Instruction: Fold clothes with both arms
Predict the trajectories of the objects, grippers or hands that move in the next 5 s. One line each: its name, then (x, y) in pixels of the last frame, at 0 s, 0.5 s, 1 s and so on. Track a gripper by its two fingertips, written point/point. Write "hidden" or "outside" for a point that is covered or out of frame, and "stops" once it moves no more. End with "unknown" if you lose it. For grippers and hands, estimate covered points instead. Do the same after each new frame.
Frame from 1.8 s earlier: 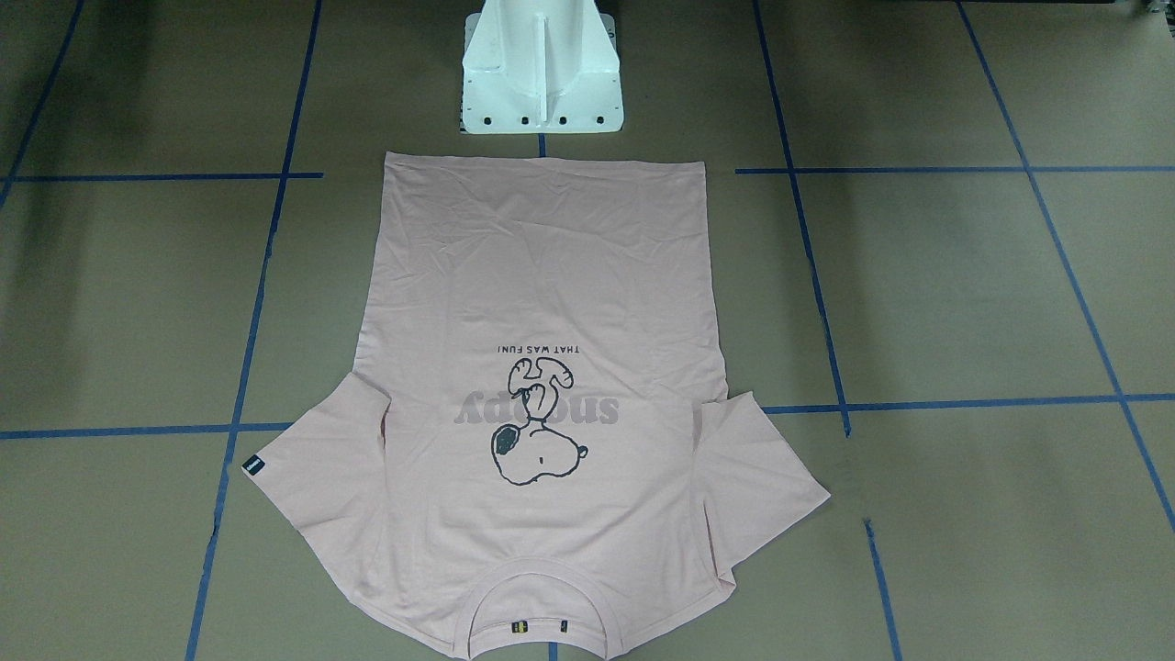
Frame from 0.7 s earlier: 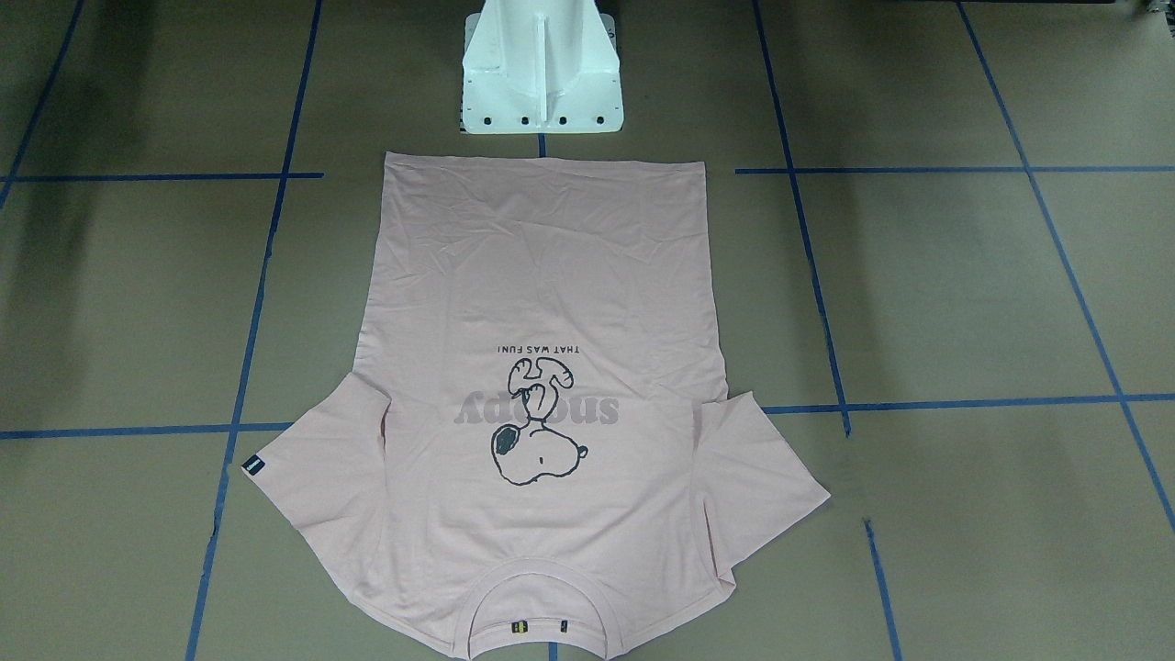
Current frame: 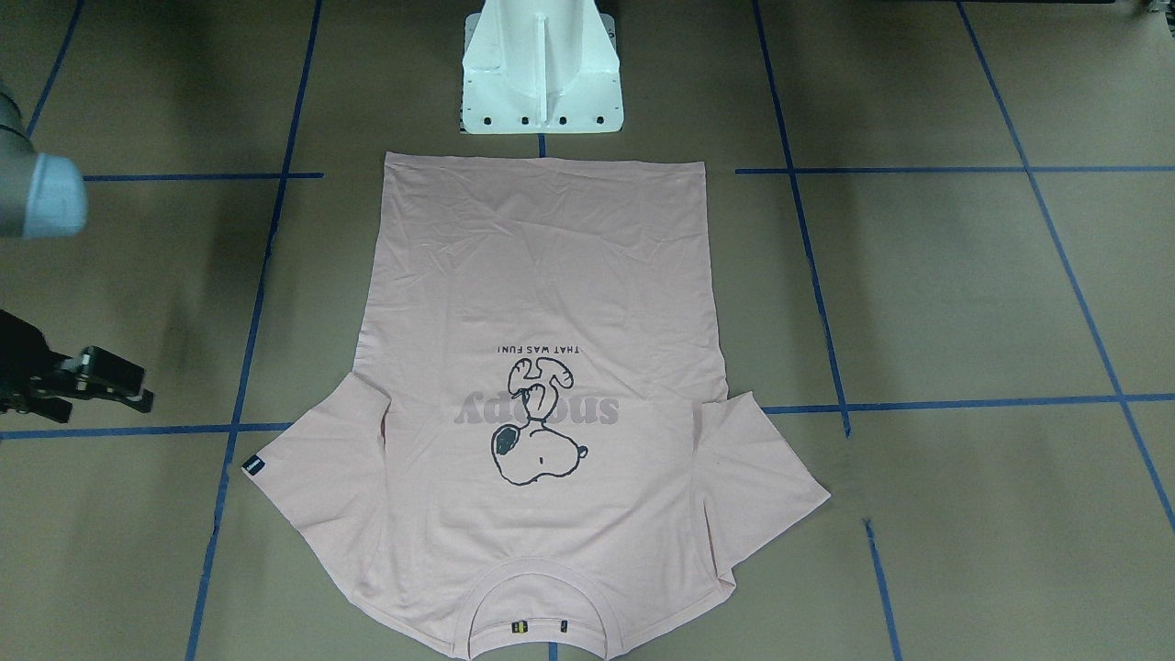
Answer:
robot's left gripper: outside outside outside outside outside outside outside outside outside/(1162, 255) (1046, 372)/(980, 359) (902, 469)/(836, 468)
robot's right gripper: (148, 408)/(71, 418) (280, 451)/(209, 441) (303, 479)/(250, 464) (285, 482)/(240, 468) (275, 481)/(236, 468) (257, 476)/(256, 476) (320, 476)/(318, 475) (403, 483)/(401, 482) (429, 501)/(403, 492) (442, 460)/(375, 445) (403, 380)/(338, 374)

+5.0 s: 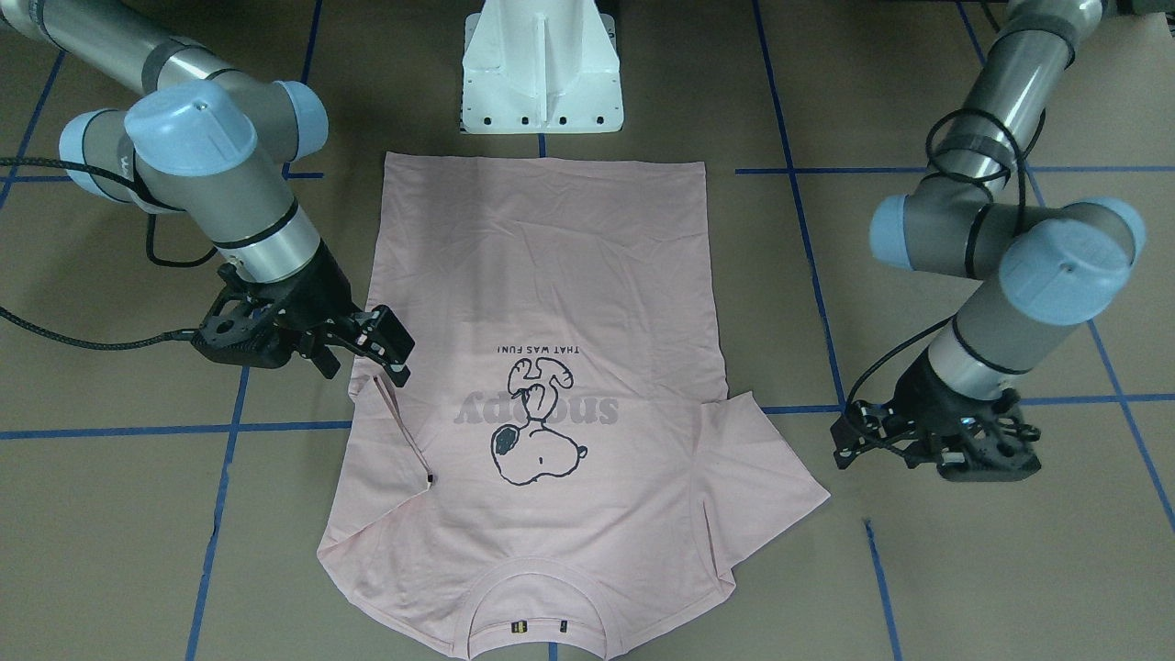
robot's left gripper: (909, 463)/(842, 462) (860, 498)/(803, 497) (838, 496)/(798, 494) (813, 496)/(812, 496) (782, 490)/(781, 490) (709, 504)/(709, 504) (683, 510)/(673, 511) (692, 448)/(640, 446) (725, 359)/(672, 350) (748, 340)/(697, 332) (749, 340)/(699, 334)
robot's right gripper: (405, 385)/(339, 378) (399, 364)/(333, 360) (398, 364)/(333, 360) (398, 365)/(333, 360) (397, 366)/(332, 361) (393, 369)/(328, 364) (390, 371)/(324, 365) (395, 358)/(332, 351) (433, 249)/(377, 239) (447, 182)/(403, 162) (421, 176)/(386, 155)

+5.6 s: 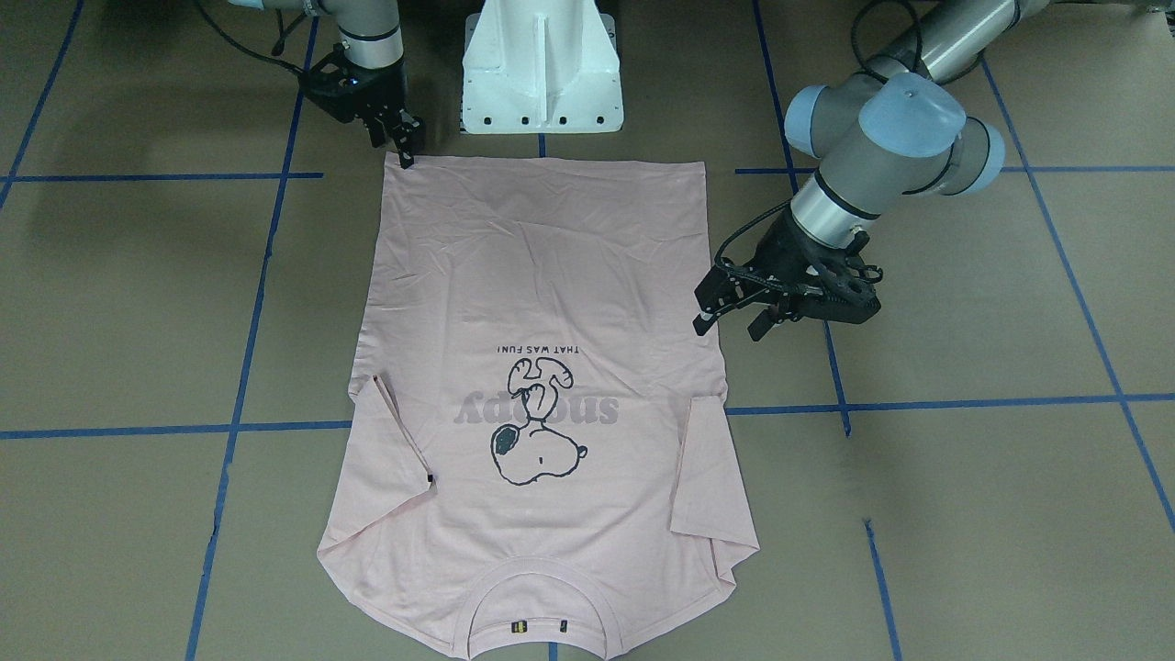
robot's left gripper: (749, 339)/(698, 333) (750, 339)/(698, 333) (750, 339)/(699, 333) (750, 329)/(699, 323) (729, 258)/(683, 257) (703, 202)/(659, 211) (711, 188)/(669, 200) (714, 181)/(676, 193) (713, 177)/(681, 187) (702, 176)/(685, 181) (685, 161)/(684, 161)
robot's right gripper: (407, 170)/(380, 150) (403, 170)/(382, 154) (395, 164)/(390, 161) (397, 157)/(397, 157) (403, 146)/(403, 145) stops

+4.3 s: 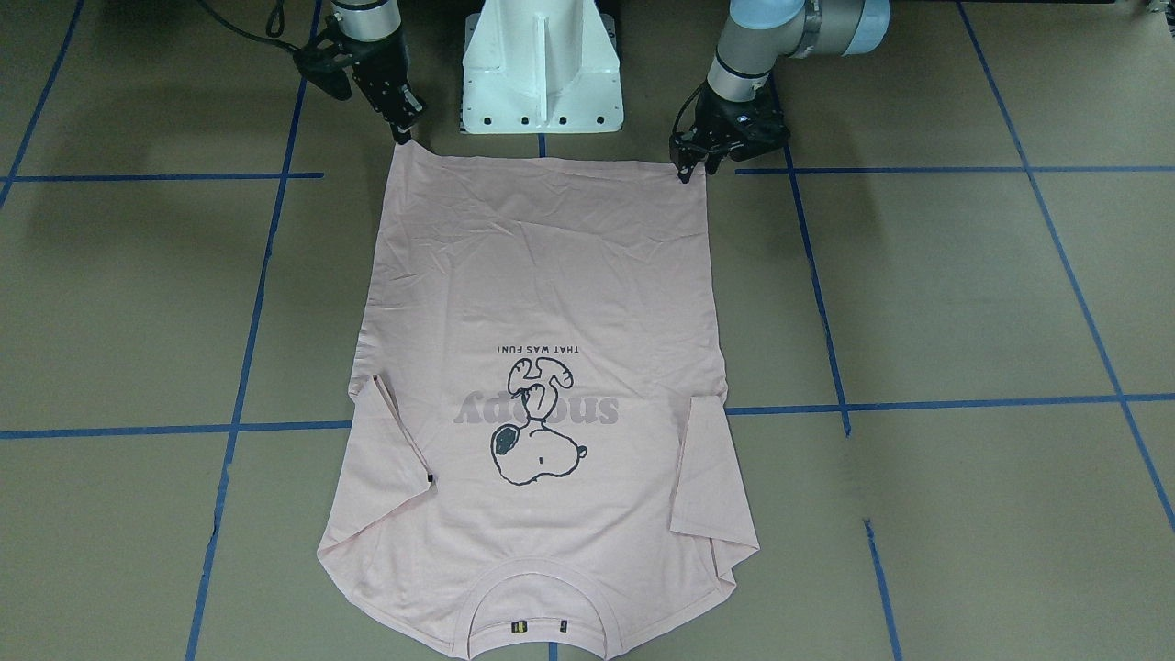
pink Snoopy T-shirt: (540, 409) (540, 400) (540, 390) (541, 397) (544, 419) (546, 441) (547, 452) (547, 461) stops
robot's left gripper: (709, 174)/(680, 183) (691, 173)/(689, 173) (676, 144)/(675, 144) (668, 111)/(668, 111) (684, 161)/(683, 162) (727, 303)/(726, 303) (759, 414)/(758, 415) (766, 470)/(765, 470) (755, 510)/(753, 511) (753, 510)/(745, 513) (748, 505)/(736, 509)
robot's right gripper: (404, 145)/(404, 145) (405, 145)/(404, 144) (388, 133)/(387, 133) (372, 123)/(372, 122) (383, 189)/(382, 189) (358, 332)/(357, 332) (336, 442)/(335, 442) (346, 507)/(345, 507) (345, 540)/(344, 540) (336, 546)/(335, 545) (328, 551)/(326, 550)

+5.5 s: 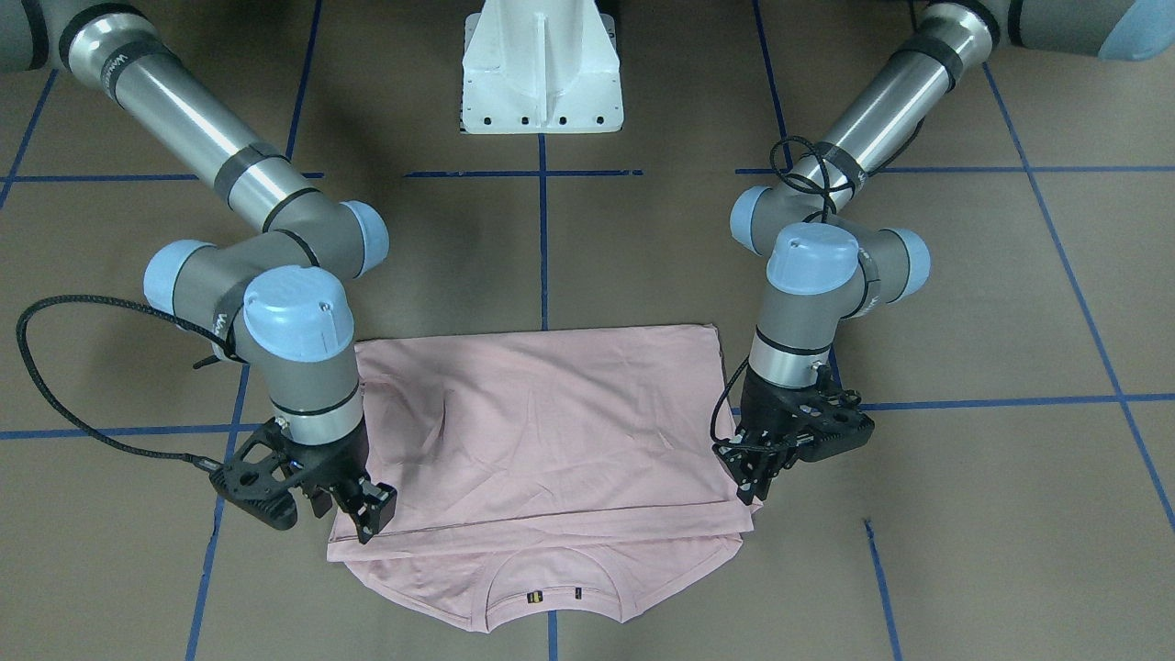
pink Snoopy T-shirt: (543, 468) (543, 468) (543, 468) (543, 468) (538, 461) (500, 412) (472, 343) (443, 274) (439, 263) stops
robot's left gripper: (757, 500)/(743, 504) (753, 494)/(740, 498) (753, 492)/(740, 496) (753, 492)/(741, 496) (754, 492)/(741, 496) (754, 492)/(741, 496) (721, 470)/(706, 473) (694, 391)/(654, 394) (660, 277)/(620, 285) (645, 246)/(618, 253) (643, 248)/(615, 255)
robot's right gripper: (367, 537)/(328, 515) (380, 382)/(327, 359) (381, 357)/(337, 339) (378, 360)/(342, 344) (365, 349)/(364, 349) (349, 252)/(348, 252) (376, 94)/(375, 94) (406, 82)/(372, 71) (385, 138)/(340, 123) (375, 155)/(330, 141) (378, 160)/(333, 146)

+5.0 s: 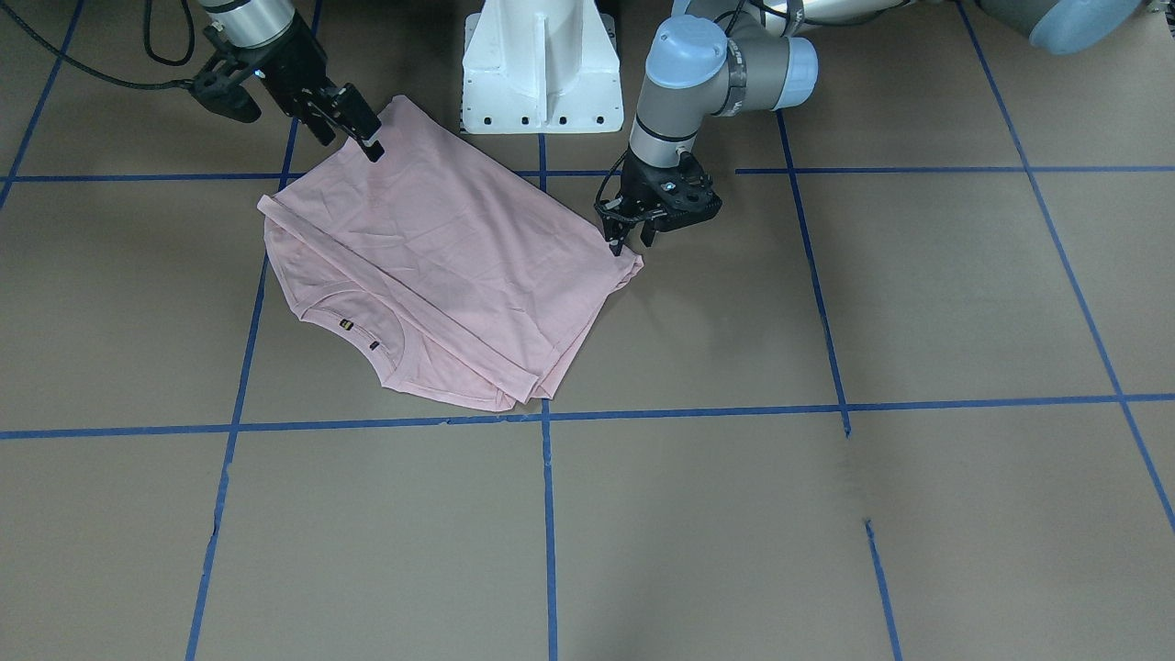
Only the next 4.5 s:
pink Snoopy T-shirt: (439, 263) (439, 263) (446, 268) (455, 273) (516, 337) (549, 375) (562, 395) (569, 408) stops
robot's left gripper: (642, 247)/(615, 254) (643, 255)/(613, 263) (636, 261)/(620, 266) (648, 289)/(647, 290) (681, 428)/(680, 428) (705, 544)/(705, 544) (725, 480)/(693, 489) (739, 422)/(703, 428) stops
robot's right gripper: (378, 160)/(333, 146) (378, 161)/(333, 147) (378, 161)/(332, 147) (380, 161)/(334, 146) (382, 161)/(337, 147) (402, 163)/(356, 151) (469, 195)/(422, 185) (511, 237)/(468, 223) (511, 249)/(476, 237) (505, 254)/(472, 242)

